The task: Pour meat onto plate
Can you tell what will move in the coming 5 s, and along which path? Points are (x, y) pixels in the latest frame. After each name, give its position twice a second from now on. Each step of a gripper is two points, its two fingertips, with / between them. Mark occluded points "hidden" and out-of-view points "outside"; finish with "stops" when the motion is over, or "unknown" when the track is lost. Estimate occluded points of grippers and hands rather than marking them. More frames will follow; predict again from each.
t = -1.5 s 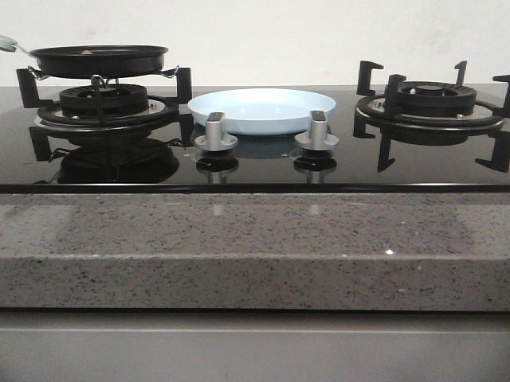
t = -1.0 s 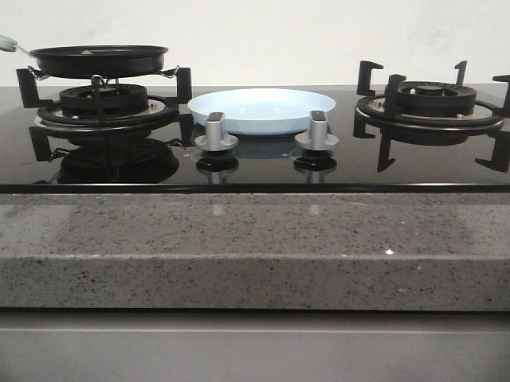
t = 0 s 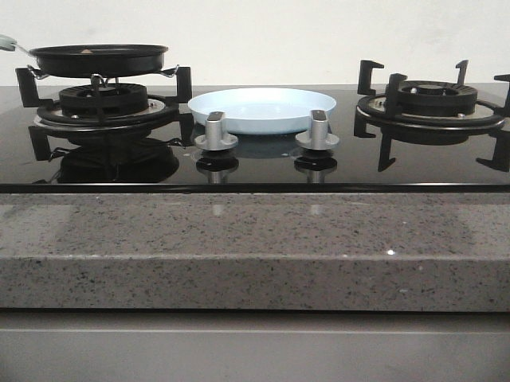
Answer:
light blue plate: (262, 110) (262, 110) (262, 110) (262, 110) (262, 110) (262, 110) (262, 110) (262, 110) (261, 111) (262, 99) (279, 40)
robot's right gripper: outside outside outside outside outside outside (340, 37)/(382, 42) (310, 85)/(337, 87) (308, 105)/(325, 106) (314, 90)/(316, 90) (347, 3)/(349, 3)

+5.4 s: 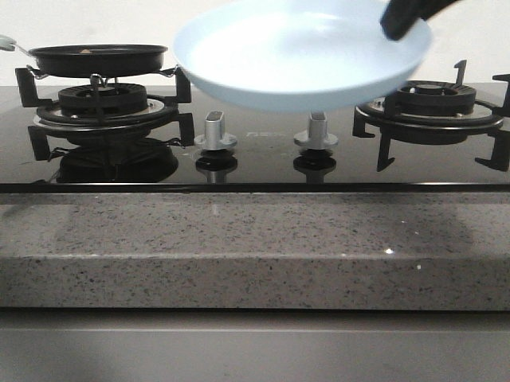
light blue plate: (302, 50) (315, 93) stops
robot's right gripper: (385, 22)/(388, 23) (394, 58)/(397, 59) stops

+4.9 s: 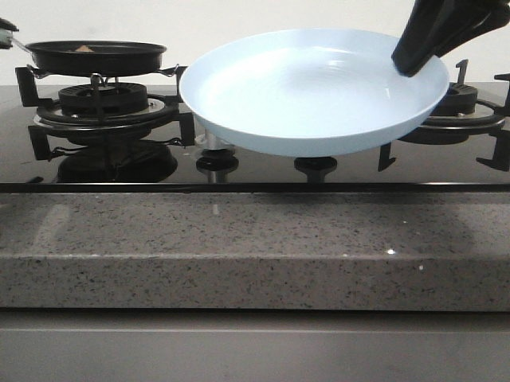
black frying pan: (96, 58) hidden (219, 3) (252, 8) (265, 4) (272, 0) (278, 0) (250, 0) (194, 12) (150, 32) (105, 52)
brown meat slices: (91, 55) hidden (239, 2) (256, 18) (278, 59) (292, 91) (294, 102) (295, 109) stops

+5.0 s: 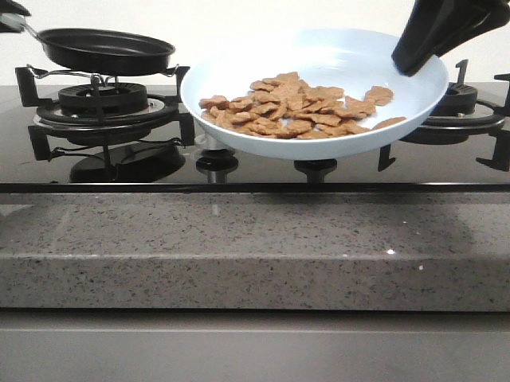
light blue plate: (314, 94) (314, 94) (314, 94) (314, 94) (314, 94) (314, 94) (308, 84) (291, 62) (276, 62) (268, 90) (264, 107)
brown meat slices: (295, 109) (295, 109) (295, 109) (295, 109) (295, 109) (295, 109) (289, 98) (274, 74) (262, 70) (253, 94) (247, 110)
robot's right gripper: (393, 56)/(396, 57) (393, 56)/(396, 57) (393, 56)/(396, 57) (393, 56)/(396, 57) (393, 56)/(396, 57) (393, 56)/(396, 57) (392, 54)/(395, 55) (366, 19)/(369, 20) (327, 52)/(329, 53) (319, 82)/(323, 83) (323, 24)/(350, 30)

